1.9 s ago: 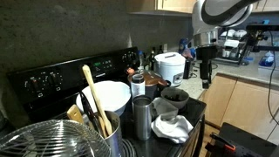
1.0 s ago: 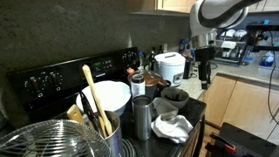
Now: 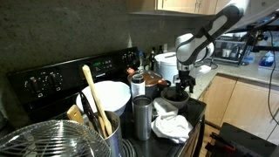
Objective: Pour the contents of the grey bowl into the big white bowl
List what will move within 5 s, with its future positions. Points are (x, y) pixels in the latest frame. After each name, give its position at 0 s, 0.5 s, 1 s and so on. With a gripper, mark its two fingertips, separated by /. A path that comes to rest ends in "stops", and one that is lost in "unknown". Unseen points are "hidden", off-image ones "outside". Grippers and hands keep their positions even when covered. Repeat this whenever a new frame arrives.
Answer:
small dark pieces: (174, 98) (174, 98) (173, 98) (173, 98) (172, 99) (171, 98) (172, 98) (173, 99) (172, 99) (170, 100) (169, 101)
gripper: (191, 92)/(183, 98) (188, 94)/(181, 98) (182, 95)/(180, 96) (182, 95)/(181, 96) (181, 92)/(180, 92) (182, 91)/(181, 91) (183, 91)/(182, 92) (185, 92)/(184, 92) (185, 96)/(183, 96) (183, 96)/(182, 96) (181, 95)/(180, 95)

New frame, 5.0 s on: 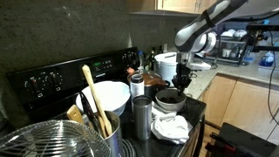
grey bowl: (170, 100) (172, 103) (174, 105) (176, 100) (161, 85) (146, 70) (127, 62) (112, 70) (107, 79) stops
small dark pieces: (169, 101) (170, 103) (172, 105) (174, 99) (159, 85) (143, 70) (124, 62) (110, 71) (106, 80) stops
gripper: (181, 95)/(180, 95) (182, 97)/(180, 97) (183, 97)/(182, 98) (186, 92)/(185, 92) (177, 75)/(177, 75) (160, 59)/(159, 59) (137, 54)/(136, 54) (122, 63)/(121, 63) (117, 73)/(116, 73) (112, 71)/(111, 72) (112, 69)/(111, 70)

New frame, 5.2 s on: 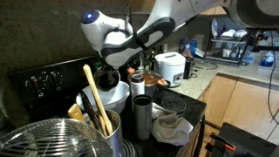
grey bowl: (106, 78) (111, 77) (112, 74) (112, 73) (112, 72) (112, 72) (113, 72) (114, 73) (115, 75) (117, 76) (114, 75)
small dark pieces: (107, 80) (112, 80) (113, 79) (113, 80) hidden hidden hidden hidden (109, 103) stops
gripper: (113, 68)/(113, 69) (119, 66)/(118, 67) (118, 64)/(117, 65) (116, 62)/(116, 63) (117, 58)/(116, 59) (113, 54)/(113, 55) (113, 53)/(112, 54) (115, 55)/(115, 57) (124, 69)/(123, 71) (126, 63)/(125, 64) (124, 67)/(123, 68)

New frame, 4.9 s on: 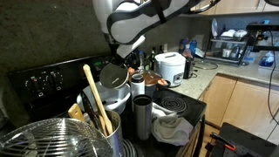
grey bowl: (114, 75) (117, 68) (136, 56) (161, 55) (178, 64) (189, 72) (185, 80) (182, 87) (178, 92) (176, 96) (176, 98)
gripper: (124, 66)/(123, 67) (126, 60)/(124, 61) (148, 45)/(147, 46) (174, 49)/(172, 49) (192, 58)/(191, 59) (205, 66)/(203, 66) (202, 77)/(201, 78) (195, 83)/(194, 83) (189, 87)/(188, 87) (188, 90)/(186, 90) (187, 93)/(186, 93)

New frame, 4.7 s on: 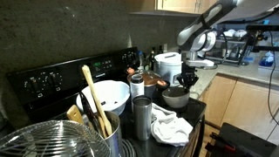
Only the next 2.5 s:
gripper: (188, 92)/(186, 92) (187, 93)/(186, 93) (187, 94)/(183, 94) (189, 92)/(178, 92) (190, 83)/(179, 85) (184, 64)/(174, 67)

